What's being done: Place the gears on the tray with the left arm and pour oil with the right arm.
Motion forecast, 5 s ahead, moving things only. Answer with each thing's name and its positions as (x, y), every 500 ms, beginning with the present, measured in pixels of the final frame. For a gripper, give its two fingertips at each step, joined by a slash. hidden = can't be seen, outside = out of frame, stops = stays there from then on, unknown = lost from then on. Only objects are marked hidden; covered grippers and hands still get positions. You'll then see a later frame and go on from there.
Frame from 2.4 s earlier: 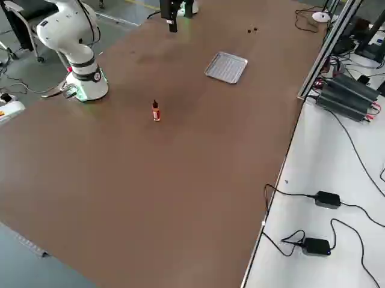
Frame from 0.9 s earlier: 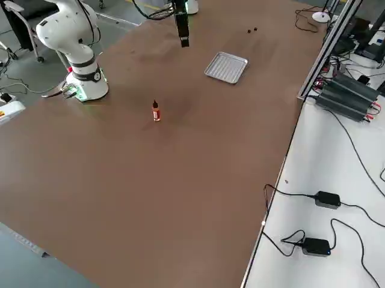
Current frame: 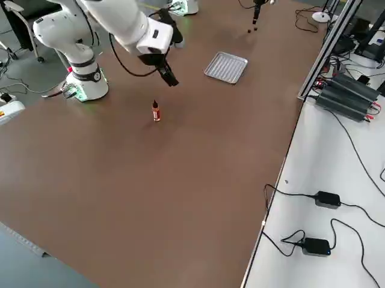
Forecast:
small black gear: (249, 31) (249, 31) (249, 31) (249, 32) (253, 30) (251, 34) (240, 46) (229, 58) (224, 64) stops
robot's left gripper: (254, 23)/(255, 18) (252, 27)/(253, 22) (251, 31)/(251, 27) (249, 32)/(250, 29) (252, 30)/(252, 29) (258, 27)/(258, 25) (253, 39)/(252, 37) (231, 57)/(230, 55) (223, 65)/(223, 63) (237, 57)/(234, 50) (259, 33)/(257, 26)
robot's right gripper: (175, 84)/(164, 65) (169, 106)/(154, 91) (165, 112)/(148, 99) (158, 111)/(141, 101) (155, 113)/(138, 105) (154, 116)/(137, 108) (159, 117)/(142, 109) (163, 118)/(147, 111) (165, 119)/(150, 112) stops

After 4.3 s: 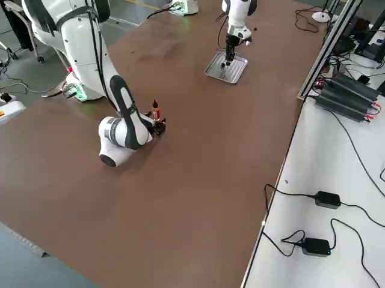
small oil bottle with black cap: (156, 112) (156, 112) (156, 112) (157, 112) (157, 111) (157, 110) (159, 108) (169, 100) (178, 92) (185, 85) (191, 81)
small black gear: (255, 29) (255, 29) (255, 29) (255, 29) (255, 29) (255, 29) (255, 29) (259, 29) (255, 35) (240, 51) (228, 63)
robot's left gripper: (228, 64)/(227, 59) (252, 43)/(249, 36) (263, 23)/(263, 17) (259, 22)/(259, 18) (256, 27)/(257, 23) (254, 30)/(255, 27) (254, 30)/(255, 28) (258, 29)/(258, 27) (257, 34)/(256, 33) (239, 52)/(238, 50) (226, 64)/(225, 62)
robot's right gripper: (165, 120)/(151, 113) (164, 119)/(152, 114) (163, 118)/(153, 113) (162, 117)/(155, 114) (161, 117)/(156, 114) (161, 116)/(156, 114) (163, 112)/(158, 110) (172, 104)/(167, 102) (183, 93)/(178, 91) (190, 89)/(185, 86) (194, 85)/(189, 83)

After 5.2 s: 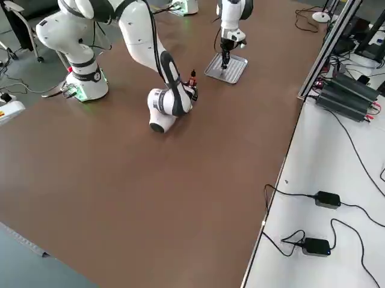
small oil bottle with black cap: (192, 80) (194, 78) (198, 73) (202, 67) (208, 60) (210, 51) (211, 47) (211, 45) (211, 44) (213, 45) (215, 46)
robot's left gripper: (225, 67)/(224, 65) (224, 69)/(223, 66) (238, 57)/(235, 52) (278, 16)/(271, 11) outside outside outside outside outside outside outside
robot's right gripper: (195, 84)/(191, 82) (197, 83)/(193, 80) (199, 81)/(194, 79) (204, 73)/(200, 70) (210, 66)/(205, 63) (212, 55)/(208, 51) (212, 52)/(208, 48) (209, 48)/(207, 44) (208, 47)/(207, 42) (208, 45)/(208, 40) (209, 45)/(210, 40)

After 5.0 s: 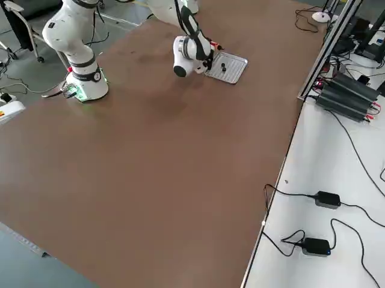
small oil bottle with black cap: (215, 46) (216, 47) (217, 49) (218, 50) (219, 50) (220, 50) (219, 52) (218, 54) (215, 58) (202, 71) (190, 83)
robot's right gripper: (209, 45)/(210, 40) (209, 45)/(211, 41) (211, 45)/(213, 42) (212, 44)/(215, 41) (214, 43)/(217, 40) (215, 45)/(217, 42) (218, 46)/(218, 41) (220, 54)/(218, 48) (215, 62)/(213, 57) (207, 72)/(204, 68) (191, 88)/(187, 85)

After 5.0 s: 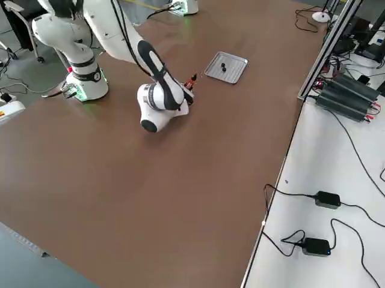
small oil bottle with black cap: (190, 83) (178, 91) (167, 99) (160, 104) (156, 108) (156, 111) (157, 112) (157, 113) stops
robot's right gripper: (191, 88)/(187, 85) (176, 101)/(171, 98) (169, 107)/(164, 103) (161, 112)/(156, 109) (160, 115)/(155, 113) (160, 117)/(156, 115) (161, 119)/(156, 116) (162, 120)/(156, 116) (163, 121)/(156, 117) (165, 124)/(151, 116) (166, 123)/(151, 115)

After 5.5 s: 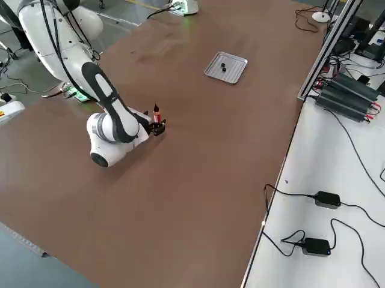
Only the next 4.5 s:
robot's right gripper: (164, 121)/(148, 113) (162, 116)/(145, 106) (172, 109)/(155, 97) (187, 102)/(170, 89) (203, 92)/(187, 77) (211, 86)/(199, 68) (220, 78)/(212, 58) (224, 65)/(221, 44) (221, 54)/(223, 36) (205, 59)/(211, 43)

